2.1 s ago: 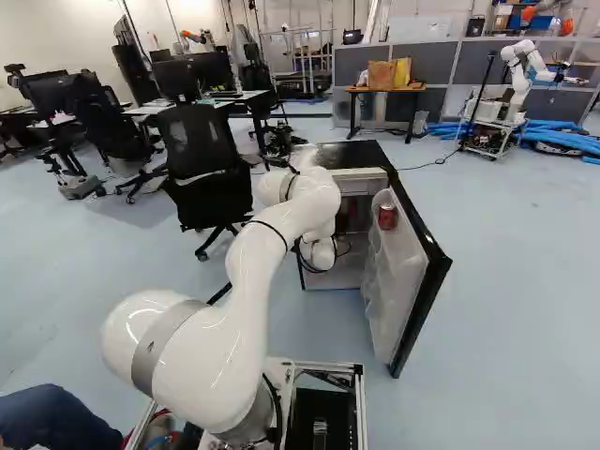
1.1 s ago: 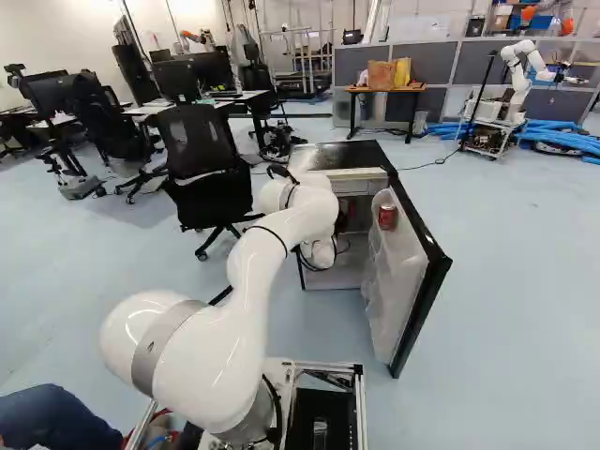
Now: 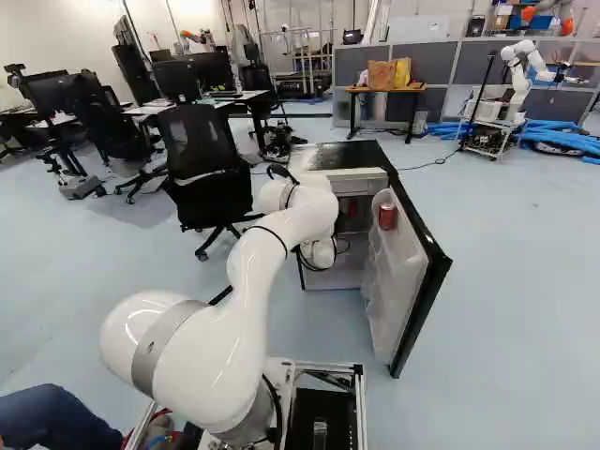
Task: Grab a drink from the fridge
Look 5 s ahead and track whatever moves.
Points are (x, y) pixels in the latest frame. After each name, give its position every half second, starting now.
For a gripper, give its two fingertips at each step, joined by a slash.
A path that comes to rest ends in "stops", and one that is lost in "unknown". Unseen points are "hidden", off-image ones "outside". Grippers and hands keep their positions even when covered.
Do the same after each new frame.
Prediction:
red soda can: (340, 222) (340, 222) (340, 222) (339, 222) (337, 221) (336, 221) (335, 219) (333, 215) (330, 210) (329, 205) (328, 199)
black gripper with orange fingertips: (333, 221)/(346, 221) (332, 222)/(346, 222) (332, 222)/(346, 223) (331, 222)/(346, 223) (330, 222)/(345, 223) (329, 222)/(344, 222) (327, 220)/(342, 221) (325, 216)/(340, 217) (323, 211)/(338, 212) (321, 206)/(337, 208) (319, 199)/(336, 201)

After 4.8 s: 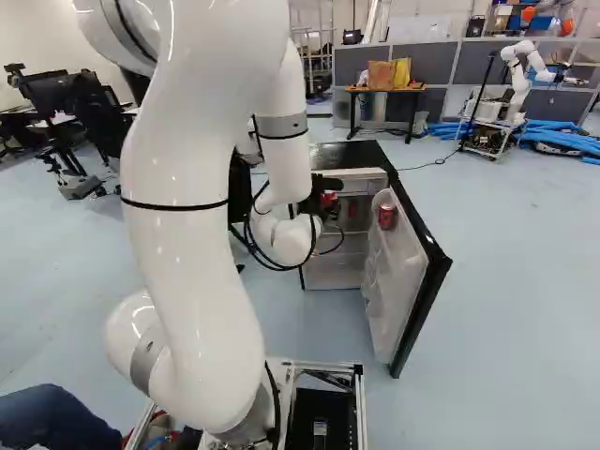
red soda can: (328, 202) (327, 194) (326, 188) (327, 181) (331, 172) (335, 164) (339, 155) (340, 150) (339, 147) (337, 145) (334, 144)
black gripper with orange fingertips: (320, 202)/(337, 204) (319, 195)/(336, 197) (318, 189)/(336, 190) (319, 182)/(336, 183) (323, 173)/(340, 174) (327, 164)/(344, 165) (330, 155)/(347, 157) (332, 150)/(348, 152) (330, 147)/(346, 149) (328, 146)/(344, 147) (326, 145)/(341, 146)

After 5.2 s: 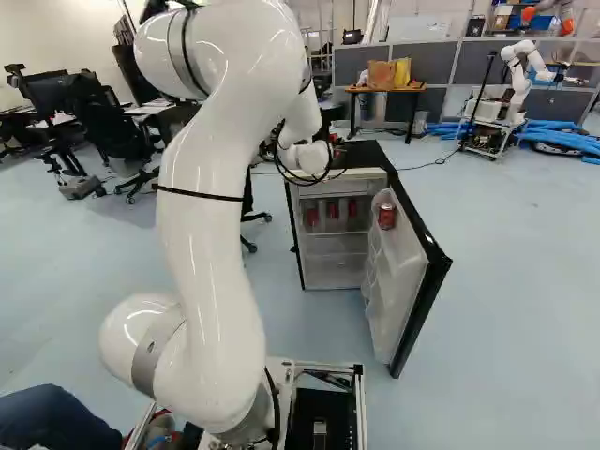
black gripper with orange fingertips: (325, 145)/(340, 146) (323, 145)/(338, 146) (323, 146)/(338, 147) (323, 146)/(338, 147) (322, 146)/(337, 147) (321, 146)/(339, 147) (316, 146)/(343, 148) (314, 146)/(346, 149) (314, 146)/(347, 149) (316, 146)/(349, 151) (324, 147)/(356, 156)

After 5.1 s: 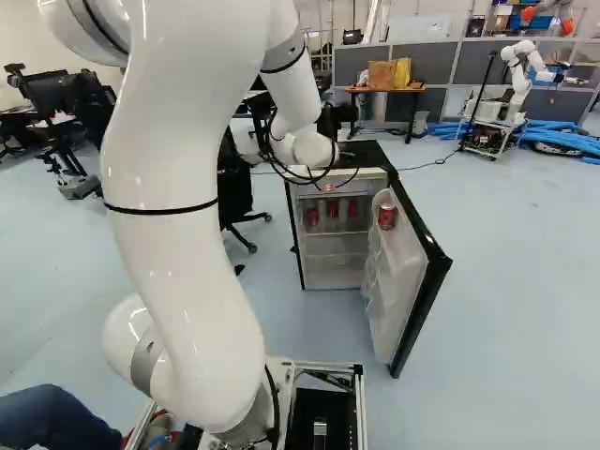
black gripper with orange fingertips: (325, 147)/(358, 157) (337, 152)/(377, 170) (350, 162)/(389, 181) (359, 173)/(402, 190) (371, 177)/(415, 197) (383, 181)/(425, 206) (393, 186)/(433, 217) (403, 188)/(437, 225) (411, 191)/(440, 230) (419, 194)/(444, 234) (427, 191)/(449, 232)

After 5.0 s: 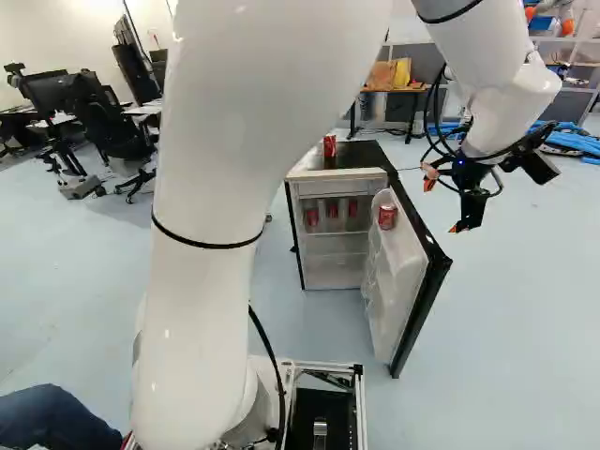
black fridge door with white lining: (404, 274) (404, 274) (404, 274) (404, 274) (404, 274) (404, 274) (401, 274) (393, 273) (384, 272) (373, 271) (364, 269)
black gripper with orange fingertips: (427, 191)/(449, 232) (430, 200)/(452, 240) (433, 209)/(453, 249) (431, 215)/(450, 255) (428, 216)/(448, 256) (423, 216)/(443, 256) (419, 216)/(438, 256) (413, 217)/(431, 257) (406, 218)/(424, 258) (397, 219)/(414, 260) (388, 221)/(404, 261)

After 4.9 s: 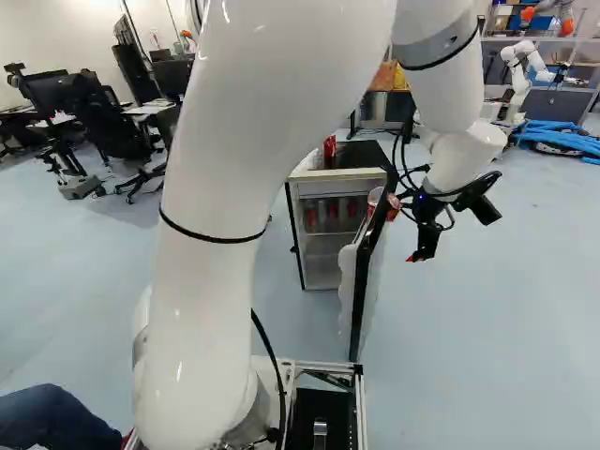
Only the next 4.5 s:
black fridge door with white lining: (366, 269) (359, 266) (355, 264) (352, 261) (349, 258) (347, 255) (345, 253) (343, 250) (342, 246) (341, 241)
black gripper with orange fingertips: (390, 220)/(407, 261) (377, 222)/(394, 262) (364, 224)/(382, 264) (349, 227)/(369, 265) (335, 229)/(356, 267) (324, 231)/(348, 267) (320, 229)/(347, 261) (318, 225)/(347, 253) (315, 219)/(346, 243) (312, 213)/(344, 233)

